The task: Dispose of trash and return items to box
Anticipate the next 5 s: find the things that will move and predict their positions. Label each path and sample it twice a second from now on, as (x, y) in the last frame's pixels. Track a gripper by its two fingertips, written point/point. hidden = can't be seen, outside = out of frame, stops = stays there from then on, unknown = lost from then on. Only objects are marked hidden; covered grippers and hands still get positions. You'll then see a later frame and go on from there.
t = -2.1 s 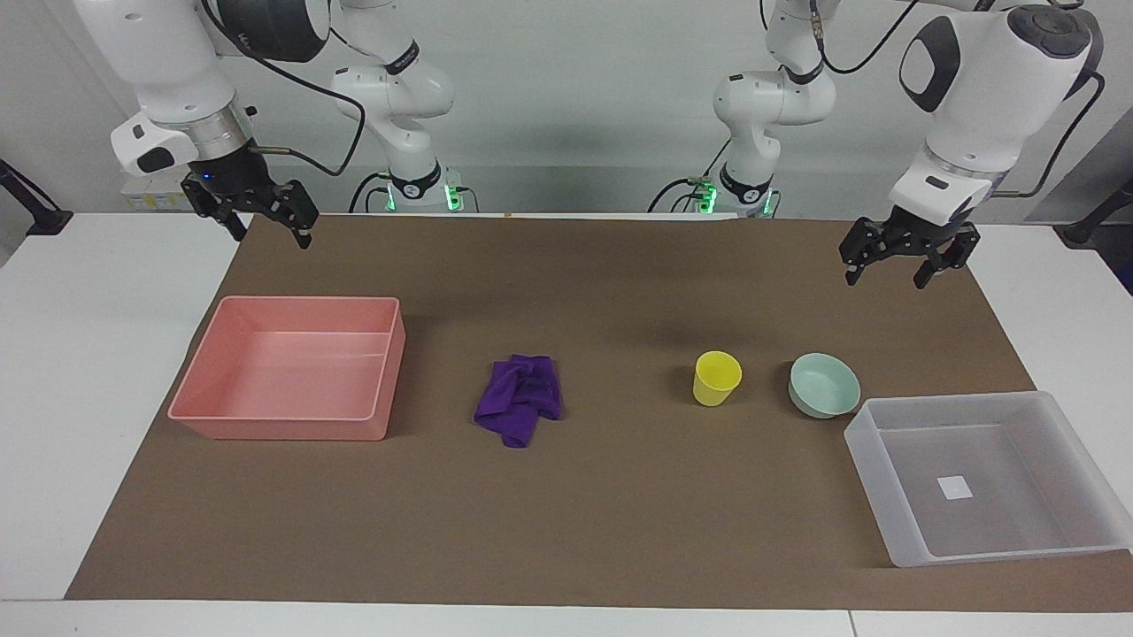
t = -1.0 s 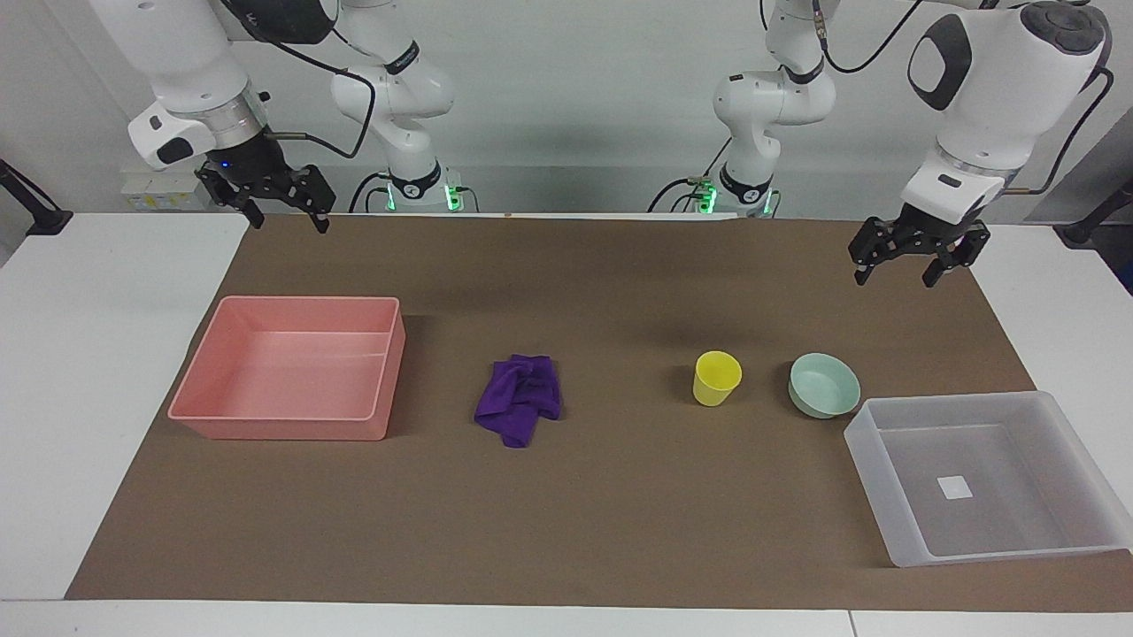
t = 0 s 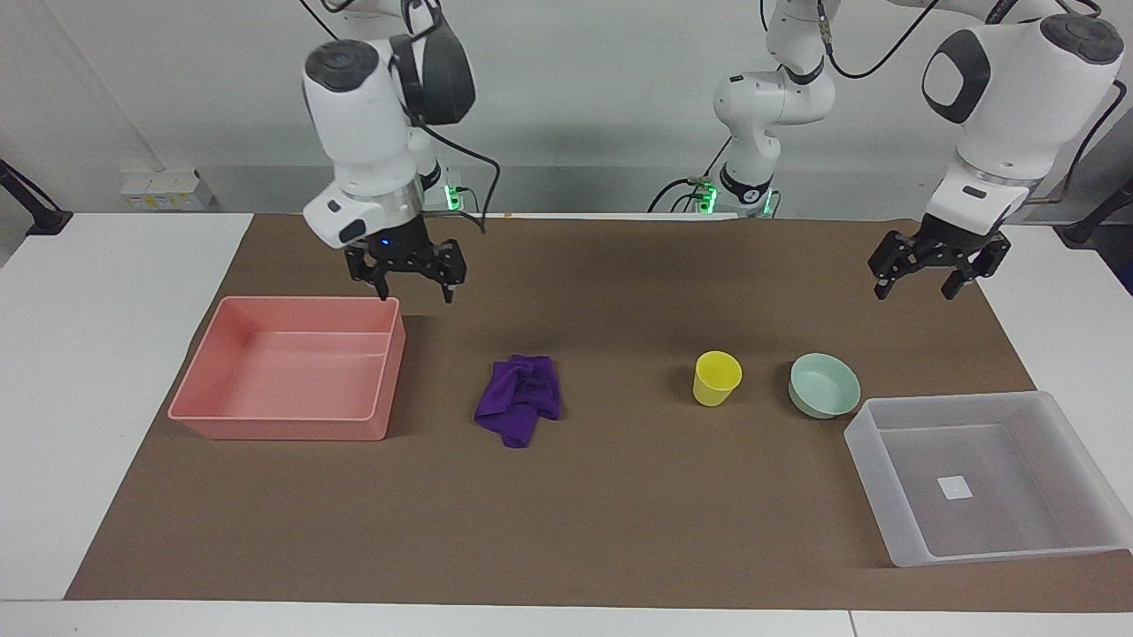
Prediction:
purple cloth: (519, 398) (519, 398) (519, 398) (521, 400) (518, 396) (487, 359) (404, 319) (339, 328) (307, 361) (309, 371) (320, 376)
pale green bowl: (823, 386) (823, 386) (823, 386) (823, 386) (817, 386) (846, 375) (903, 387) (934, 434) (949, 485) (949, 495) (949, 495)
robot's left gripper: (888, 321)/(949, 319) (867, 368)/(921, 366) (839, 375)/(889, 371) (827, 382)/(873, 376) (835, 386)/(847, 384) (871, 365)/(872, 365) (946, 383)/(948, 383) (1014, 459)/(1015, 459) (991, 488)/(992, 488) (974, 484)/(999, 480) (912, 423)/(969, 423)
robot's right gripper: (435, 333)/(491, 333) (474, 375)/(524, 373) (488, 391)/(536, 388) (496, 396)/(530, 394) (510, 391)/(515, 391) (491, 346)/(496, 346) (378, 293)/(385, 293) (258, 315)/(265, 315) (282, 357)/(288, 357) (300, 364)/(308, 365) (283, 360)/(330, 363)

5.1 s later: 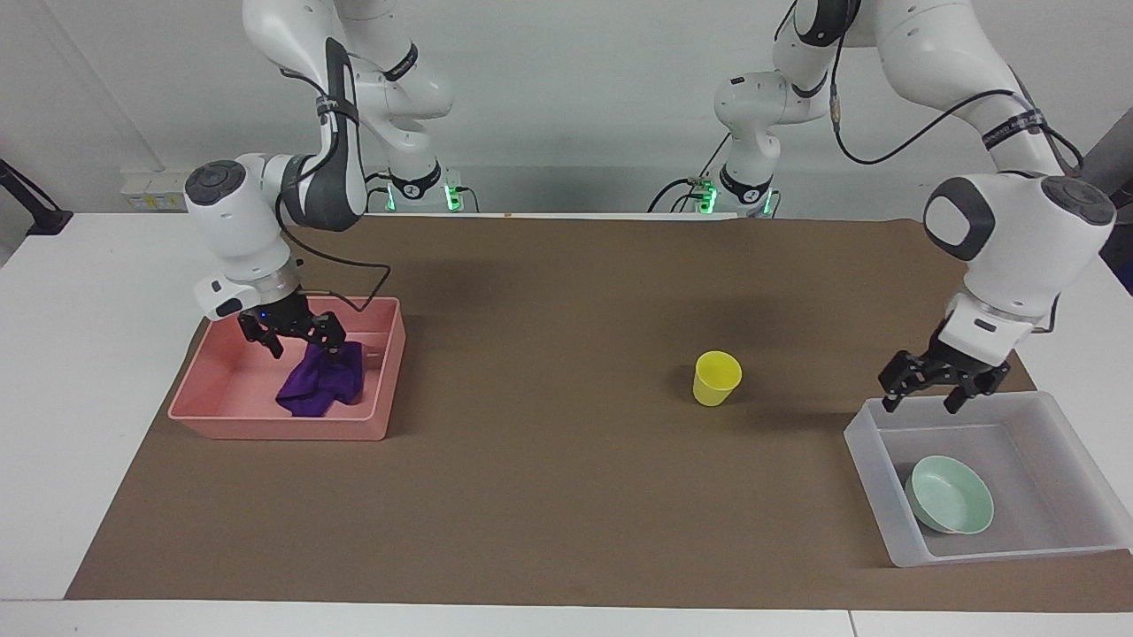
yellow cup: (717, 377) (717, 377) (716, 378) (743, 383) (827, 411) (936, 450) (956, 479) stops
robot's left gripper: (888, 406)/(945, 407) (758, 376)/(811, 378) (717, 382)/(756, 386) (746, 388)/(748, 388) (856, 400)/(857, 400) (976, 440)/(977, 440) (982, 479)/(983, 479) (960, 483)/(994, 477) (917, 425)/(978, 426) (867, 325)/(931, 331) (865, 277)/(932, 283)
robot's right gripper: (281, 356)/(332, 360) (282, 311)/(336, 316) (251, 240)/(312, 245) (237, 204)/(299, 210) (235, 206)/(297, 212) (241, 207)/(304, 212) stops

